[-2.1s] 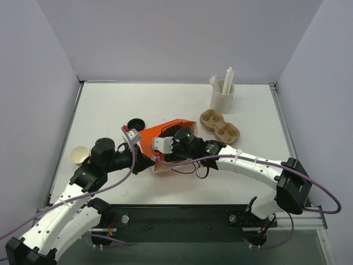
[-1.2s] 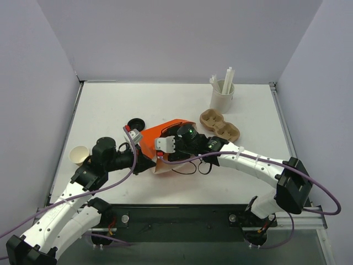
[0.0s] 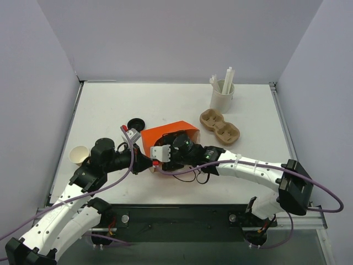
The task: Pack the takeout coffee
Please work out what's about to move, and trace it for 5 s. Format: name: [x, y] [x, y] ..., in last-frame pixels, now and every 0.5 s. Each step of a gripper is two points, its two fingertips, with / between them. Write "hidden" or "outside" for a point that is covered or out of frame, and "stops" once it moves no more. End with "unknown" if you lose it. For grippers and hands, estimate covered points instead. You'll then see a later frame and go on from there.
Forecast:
orange paper bag: [170, 146] [169, 145] [169, 145] [168, 144] [167, 144] [166, 143] stops
robot's right gripper: [171, 156]/[171, 142] [168, 152]/[170, 138] [168, 151]/[170, 137] [178, 147]/[180, 133] [176, 146]/[178, 132] [173, 148]/[174, 134] [175, 146]/[175, 132] [173, 145]/[172, 131] [172, 144]/[171, 130] stops

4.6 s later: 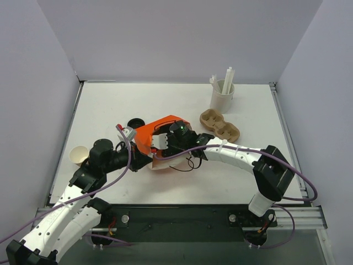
orange paper bag: [164, 141] [164, 142] [164, 142] [168, 143] [173, 143] [176, 143] [178, 143] [178, 142] [176, 140] [176, 135] [175, 132]
robot's left gripper: [153, 159]/[153, 159] [152, 158]/[152, 158] [152, 157]/[152, 157] [154, 155]/[154, 155] [155, 152]/[155, 152] [155, 151]/[155, 151] [155, 151]/[155, 151] [153, 148]/[156, 149] [152, 138]/[156, 139] [146, 127]/[152, 129] [140, 123]/[148, 126]
robot's right gripper: [171, 143]/[170, 130] [169, 143]/[169, 129] [170, 145]/[170, 128] [175, 148]/[174, 129] [179, 153]/[178, 134] [181, 155]/[180, 135] [181, 156]/[181, 136] [181, 152]/[182, 135] [180, 141]/[183, 125] [179, 125]/[185, 111] [186, 112]/[193, 103]

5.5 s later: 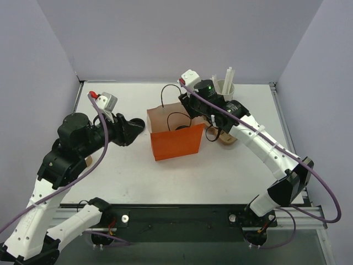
white wrapped straw: [226, 87] hidden [226, 87] [226, 87] [226, 87] [226, 87] [224, 88] [226, 86] [227, 81] [221, 90] [189, 105]
robot's left gripper: [135, 124]/[143, 127] [126, 127]/[143, 134] [120, 136]/[138, 139] [121, 140]/[139, 140] [121, 140]/[139, 139] [122, 140]/[140, 139] [122, 140]/[140, 139] [122, 141]/[140, 140] [121, 146]/[139, 146] [122, 145]/[140, 146] [119, 144]/[137, 146]
robot's right gripper: [190, 106]/[199, 100] [209, 90]/[220, 87] [223, 76]/[233, 76] [221, 74]/[228, 75] [214, 78]/[218, 78] [213, 78]/[216, 78] [214, 79]/[214, 79] [220, 76]/[220, 76] [233, 63]/[233, 63] [238, 76]/[238, 76] [195, 94]/[195, 94]

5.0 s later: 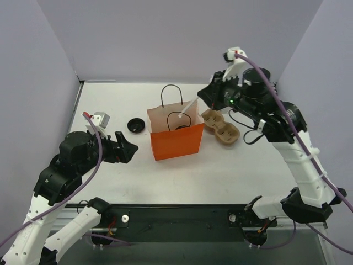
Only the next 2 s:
white wrapped straw: [190, 104] [165, 124] [160, 137] stops
robot's left gripper: [119, 144]/[138, 146] [112, 146]/[131, 148] [111, 145]/[131, 147] [125, 128]/[140, 134] [131, 137]/[144, 142]
robot's right gripper: [199, 93]/[199, 93] [163, 109]/[163, 109] [155, 114]/[170, 102] [204, 115]/[227, 108] [206, 134]/[228, 132]

